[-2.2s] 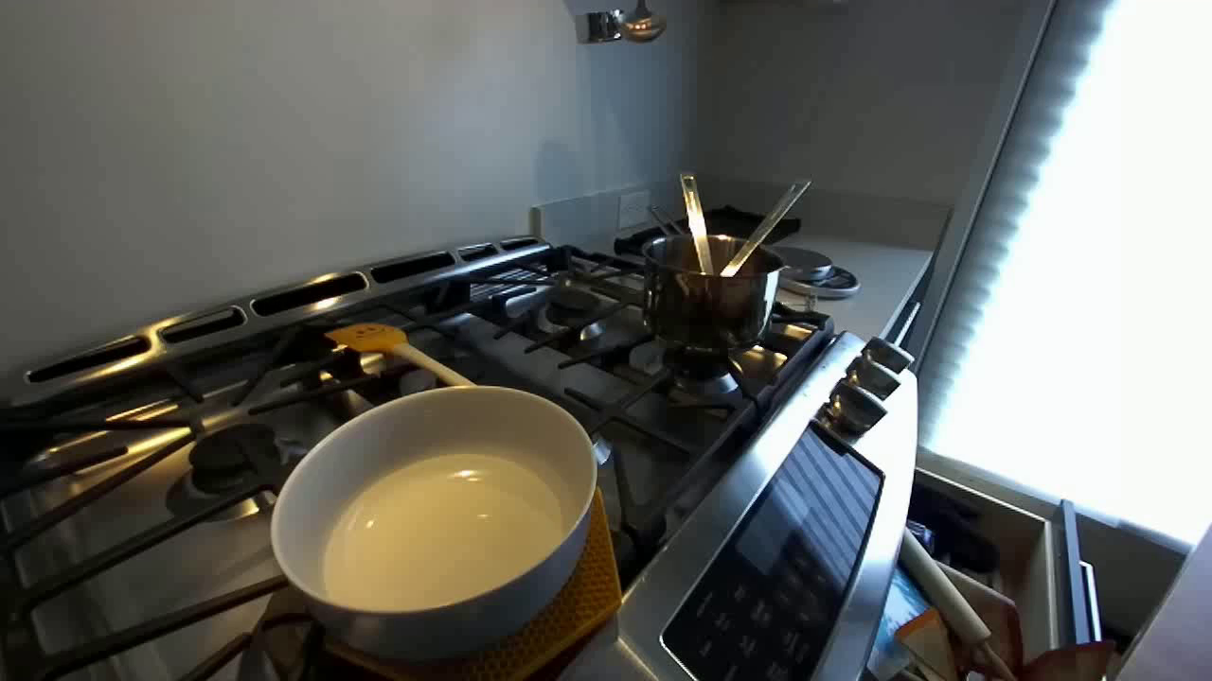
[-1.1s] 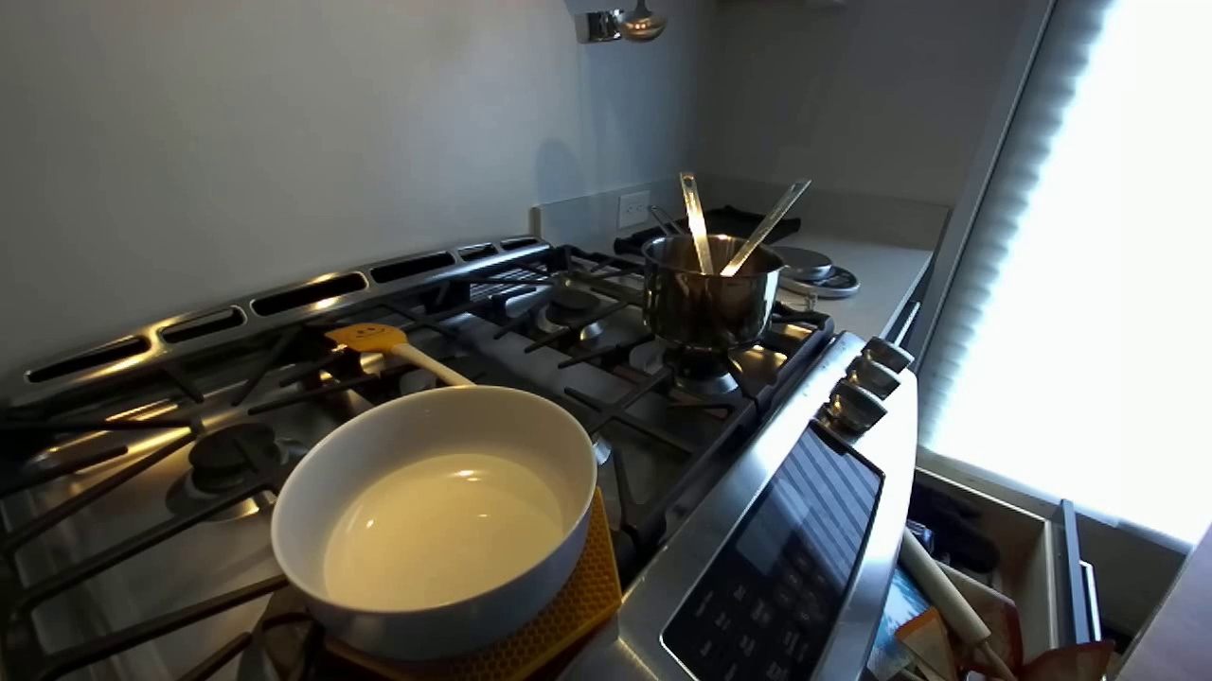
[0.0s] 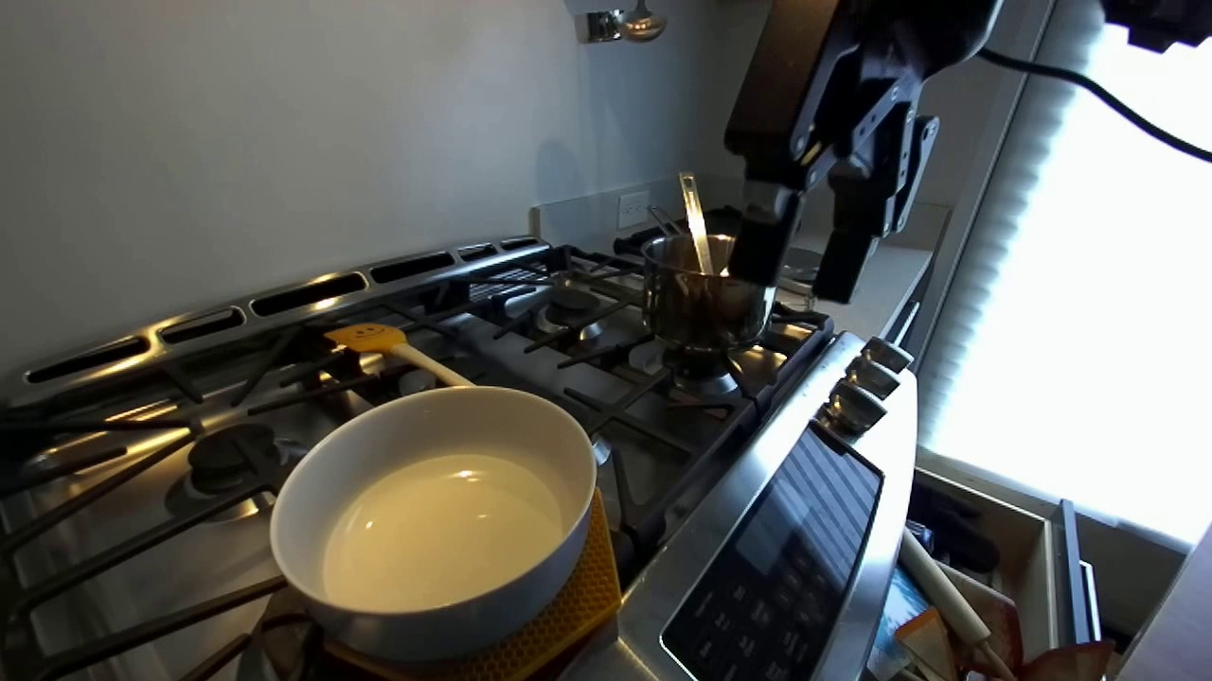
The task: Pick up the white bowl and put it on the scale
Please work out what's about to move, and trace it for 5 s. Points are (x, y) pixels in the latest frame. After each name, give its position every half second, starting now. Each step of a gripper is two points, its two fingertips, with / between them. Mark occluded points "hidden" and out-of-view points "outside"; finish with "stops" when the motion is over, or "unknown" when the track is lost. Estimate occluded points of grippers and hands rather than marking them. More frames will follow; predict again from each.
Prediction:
white bowl: (434, 522) (434, 522) (434, 522) (434, 522) (434, 522) (433, 528) (432, 541) (434, 503) (436, 465) (439, 422) (465, 310)
gripper: (824, 304)/(754, 292) (727, 424)/(644, 460) (684, 430)/(597, 465) (655, 420)/(568, 452) (633, 437)/(546, 473) (614, 471)/(571, 498) (584, 476)/(571, 485) (580, 476)/(574, 479) (557, 418)/(550, 419) (557, 398)/(550, 399) (567, 298)/(561, 297)

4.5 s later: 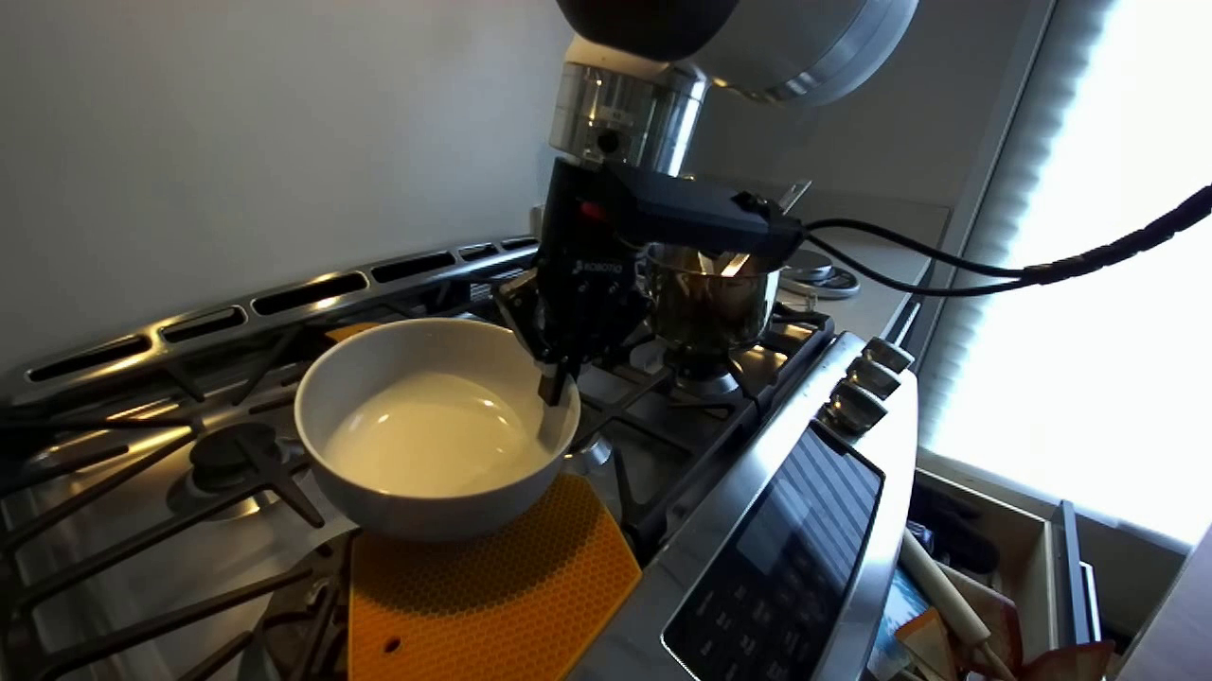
white bowl: (437, 429) (463, 317) (504, 254) (552, 214) (600, 160) (638, 112) (668, 120) (734, 103) (773, 117) (824, 155) (842, 185)
gripper: (557, 401)/(550, 402) (566, 302)/(560, 301) (587, 301)/(582, 300) (616, 245)/(611, 243) (657, 196)/(653, 194) (695, 146)/(691, 143) (719, 155)/(715, 153) (790, 133)/(787, 131) (828, 146)/(824, 144) (885, 181)/(882, 179) (881, 238)/(879, 235)

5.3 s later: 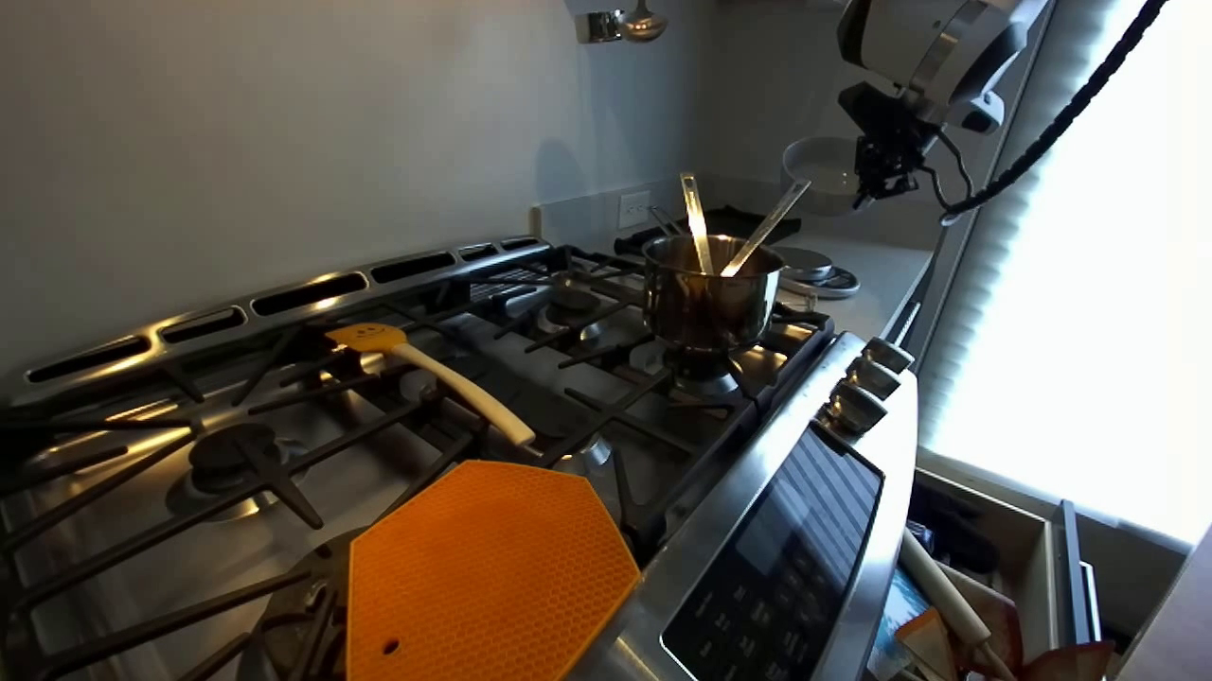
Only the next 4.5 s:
white bowl: (828, 178) (803, 167) (808, 198) (802, 206) (799, 223) (801, 236) stops
gripper: (856, 207)/(853, 205) (831, 190)/(829, 188) (842, 224)/(839, 222) (839, 228)/(836, 226) (834, 244)/(831, 242) (832, 249)/(828, 246) (836, 235)/(815, 217) (801, 196)/(764, 168) (809, 147)/(754, 120) (871, 78)/(794, 67)

